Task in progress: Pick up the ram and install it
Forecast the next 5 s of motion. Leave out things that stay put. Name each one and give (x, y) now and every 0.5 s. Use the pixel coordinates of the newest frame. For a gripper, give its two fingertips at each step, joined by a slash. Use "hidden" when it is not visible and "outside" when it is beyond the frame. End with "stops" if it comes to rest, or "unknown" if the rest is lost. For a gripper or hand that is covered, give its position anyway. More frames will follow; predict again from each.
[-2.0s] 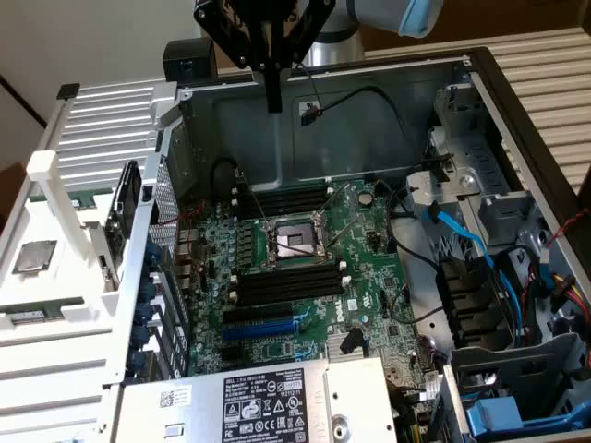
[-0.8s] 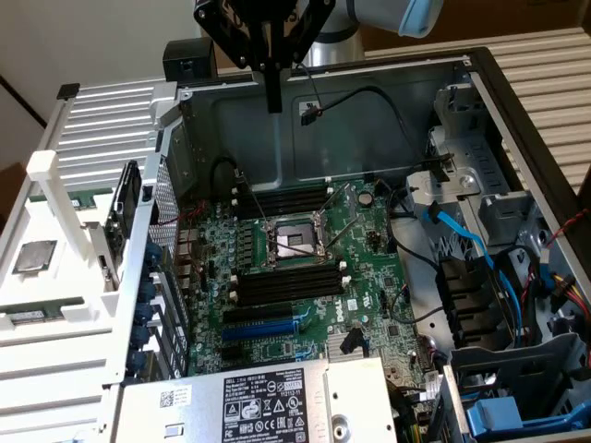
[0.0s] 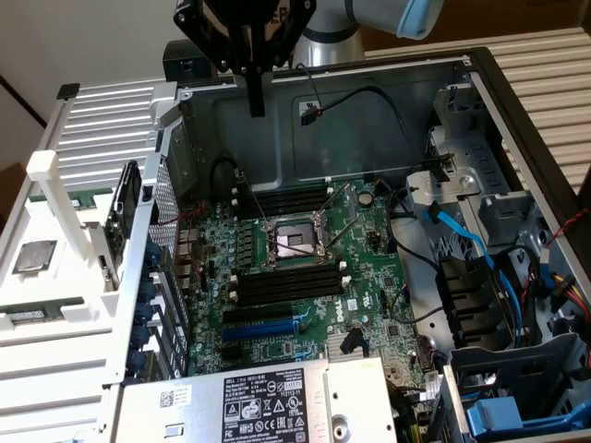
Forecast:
black robot gripper: (254, 117)/(261, 116) (218, 123)/(225, 123) (179, 131)/(187, 130) (144, 139)/(151, 138) (112, 149)/(121, 148) (81, 160)/(90, 159) (50, 171)/(58, 170) (29, 178)/(36, 177) outside outside outside

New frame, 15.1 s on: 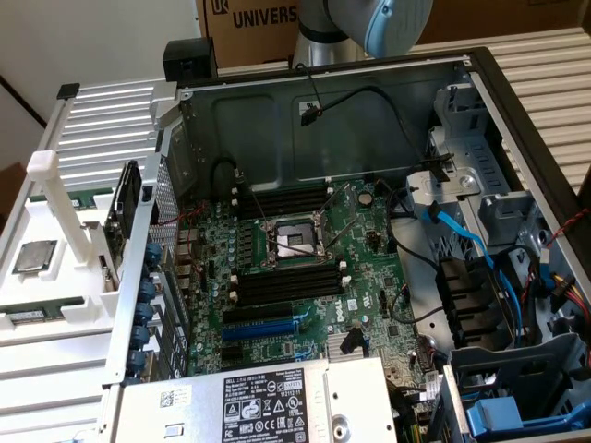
black robot gripper: outside outside outside outside outside outside (0, 250)/(4, 237) (1, 257)/(6, 243) (5, 275)/(12, 260) (11, 286)/(17, 270) (16, 294)/(22, 278)

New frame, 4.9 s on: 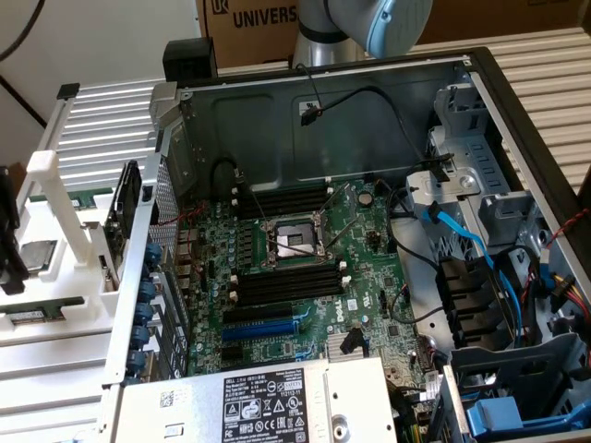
green RAM stick: (42, 311) (42, 311) (42, 311) (42, 311) (42, 311) (42, 311) (42, 311) (42, 310) (41, 309) (40, 307) (36, 298)
black robot gripper: (15, 293)/(20, 277) (23, 298)/(28, 283) (31, 304)/(36, 288) (37, 309)/(42, 293) (39, 310)/(44, 294) (45, 314)/(48, 298) (49, 315)/(50, 302) (51, 313)/(51, 304) (51, 311)/(51, 306) (47, 309)/(48, 303) (39, 300)/(40, 294)

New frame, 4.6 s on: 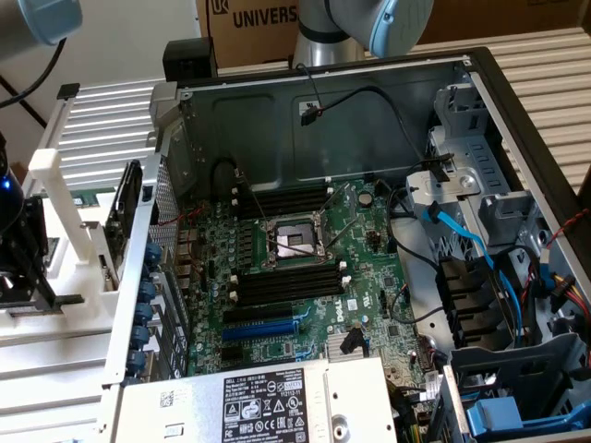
green RAM stick: (40, 306) (36, 296) (32, 288) (27, 283) (22, 275) (13, 260) (5, 245) (3, 235) (0, 225) (1, 201) (1, 177)
black robot gripper: (46, 308)/(47, 303) (37, 298)/(38, 292) (30, 290)/(32, 284) (25, 285)/(27, 279) (19, 277)/(22, 271) (10, 262)/(13, 256) (3, 248)/(6, 243) outside outside outside outside

